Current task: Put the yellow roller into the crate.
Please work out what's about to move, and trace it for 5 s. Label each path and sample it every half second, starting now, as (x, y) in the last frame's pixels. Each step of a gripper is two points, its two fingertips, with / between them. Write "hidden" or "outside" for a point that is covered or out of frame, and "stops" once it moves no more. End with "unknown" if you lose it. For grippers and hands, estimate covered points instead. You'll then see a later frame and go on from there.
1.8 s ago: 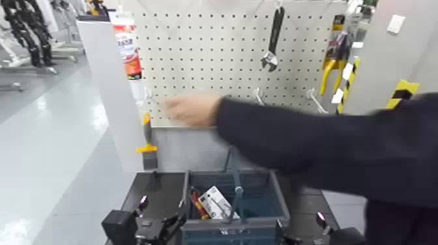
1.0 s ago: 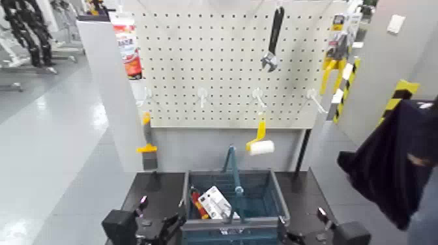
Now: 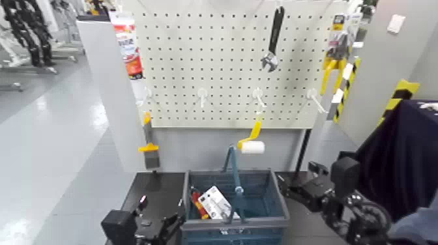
yellow paint roller: (254, 139) (254, 139) (256, 139) (260, 138) (259, 138) (259, 138) (257, 137) (257, 136) (257, 135) (260, 134) (264, 135)
robot's left gripper: (147, 201)/(183, 203) (147, 201)/(183, 203) (148, 200)/(183, 203) (149, 199)/(185, 201) (151, 196)/(187, 200) (154, 194)/(190, 197) (155, 192)/(191, 196) (154, 192)/(189, 196) (153, 194)/(188, 197) (150, 197)/(186, 200) (149, 198)/(185, 201)
robot's right gripper: (279, 181)/(310, 165) (276, 162)/(304, 144) (270, 152)/(295, 134) (262, 145)/(285, 127) (257, 139)/(280, 122) (251, 133)/(271, 119) (251, 129)/(258, 124) (253, 125)/(254, 125) (253, 125)/(254, 124) (257, 121)/(258, 120) (261, 123)/(262, 123)

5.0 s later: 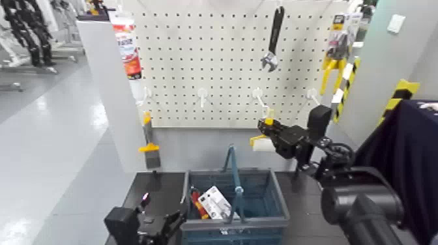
yellow paint roller: (264, 135) (270, 135) (277, 146) (264, 165) (252, 181) (243, 190) (239, 202) (239, 213) stops
robot's right gripper: (261, 123)/(262, 123) (268, 122)/(269, 122) (274, 133)/(275, 132) (262, 151)/(263, 150) (249, 166)/(249, 166) (240, 174)/(241, 174) (236, 179)/(243, 177) (240, 181)/(261, 172) (251, 178)/(279, 167) (270, 185)/(302, 177) (282, 203)/(318, 196)

